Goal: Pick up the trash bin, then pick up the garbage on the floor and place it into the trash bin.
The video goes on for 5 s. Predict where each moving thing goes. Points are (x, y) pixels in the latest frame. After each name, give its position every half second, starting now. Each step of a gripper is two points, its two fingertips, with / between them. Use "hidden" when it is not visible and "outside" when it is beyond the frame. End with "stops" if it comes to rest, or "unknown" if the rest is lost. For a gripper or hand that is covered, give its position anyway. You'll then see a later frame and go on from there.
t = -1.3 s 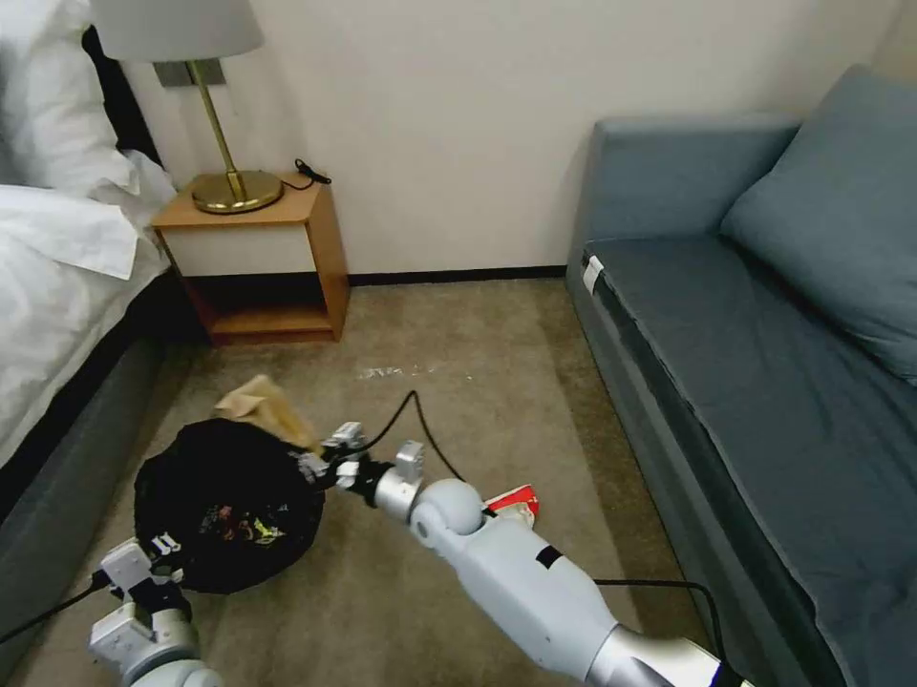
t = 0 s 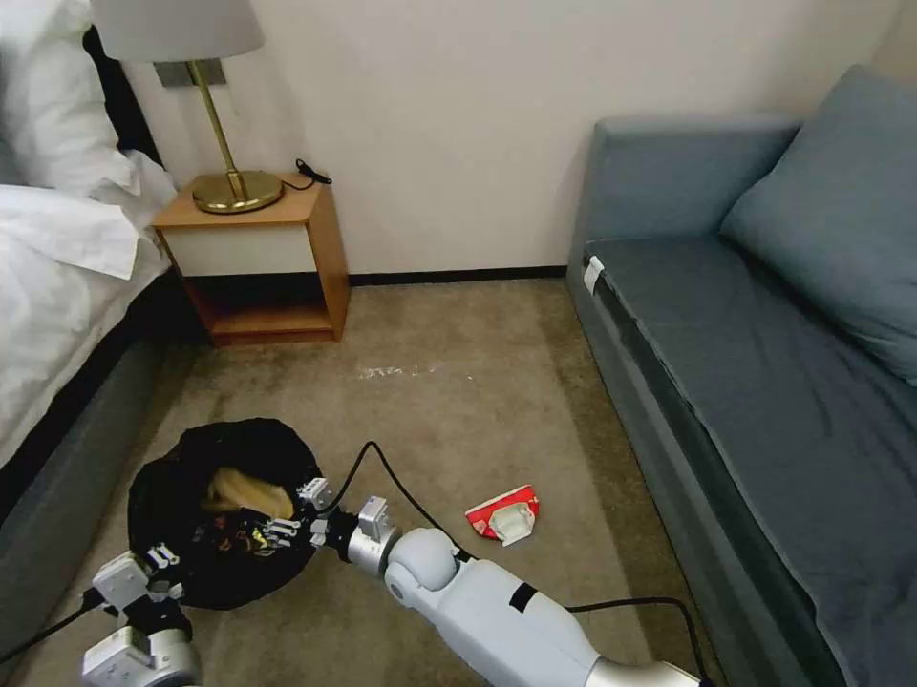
trash bin with black liner: (225, 514) (224, 520) (222, 522) (222, 522) (223, 523) (218, 530) (217, 536) (217, 538) (222, 537) (228, 535) (234, 530)
crumpled brown paper bag: (246, 492) (248, 503) (249, 504) (250, 502) (252, 501) (246, 506) (246, 511) (246, 512) hidden hidden hidden
red and white wrapper: (504, 515) (504, 515) (504, 515) (506, 515) (509, 514) (509, 513) (509, 516) (496, 512) (406, 513) (298, 514) (257, 510)
robot's left gripper: (144, 526)/(147, 524) (143, 536)/(145, 535) (139, 538)/(142, 536) (139, 536)/(142, 534) (140, 536)/(143, 534) (130, 546)/(132, 544) (132, 552)/(135, 550) (131, 554)/(133, 553) (139, 552)/(142, 550) (150, 546)/(152, 545) (154, 537)/(157, 535)
robot's right gripper: (272, 486)/(247, 511) (308, 479)/(264, 524) (391, 468)/(353, 508) (514, 484)/(479, 516) (531, 496)/(497, 524) (518, 508)/(499, 526) (513, 524)/(506, 531) (503, 521)/(501, 523) (391, 484)/(389, 486) (267, 523)/(264, 526) (251, 517)/(248, 521)

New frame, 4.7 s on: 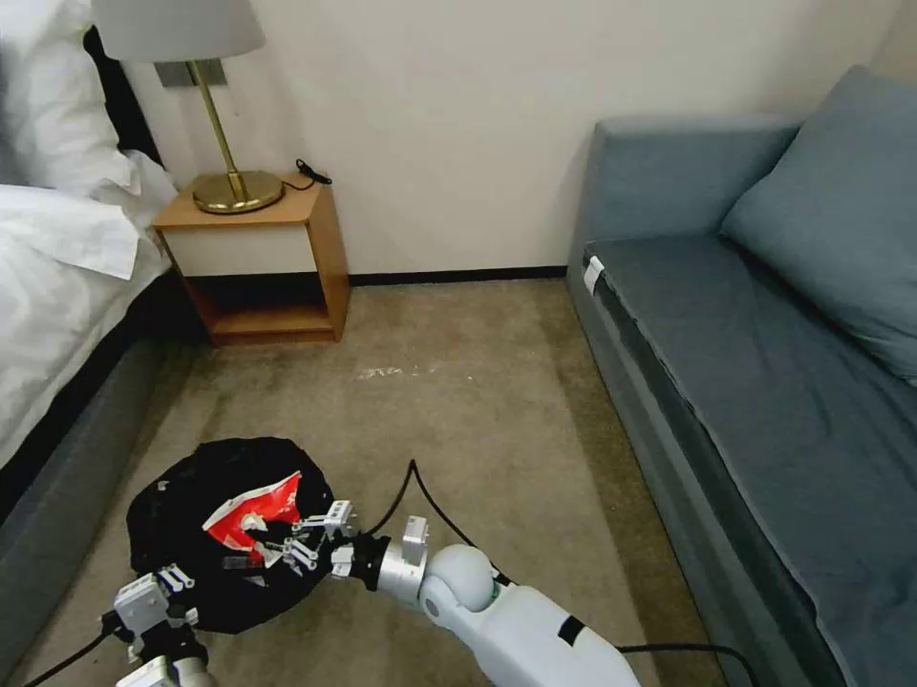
trash bin with black liner: (231, 534) (236, 528) (241, 522) (235, 520) (225, 520) (227, 516) (221, 517) stops
crumpled brown paper bag: hidden hidden hidden hidden hidden (272, 507) (262, 504) (250, 501) stops
red and white wrapper: (255, 515) (258, 506) (262, 497) (259, 509) (255, 527) (247, 526) (226, 533) (203, 543) hidden hidden hidden
robot's left gripper: (150, 543)/(153, 542) (158, 532)/(161, 531) (163, 538)/(166, 536) (158, 541)/(161, 539) (143, 539)/(145, 537) (165, 558)/(166, 556) (164, 588)/(165, 586) (137, 570)/(153, 536) (67, 553)/(120, 478) (95, 474)/(190, 444) (142, 491)/(231, 471)
robot's right gripper: (257, 529)/(255, 532) (266, 499)/(259, 509) (281, 473)/(254, 511) (311, 447)/(271, 499) (361, 427)/(320, 468) (474, 394)/(433, 404) (501, 401)/(460, 413) (503, 406)/(461, 420) (501, 409)/(460, 425) (531, 398)/(488, 409) (572, 411)/(530, 413)

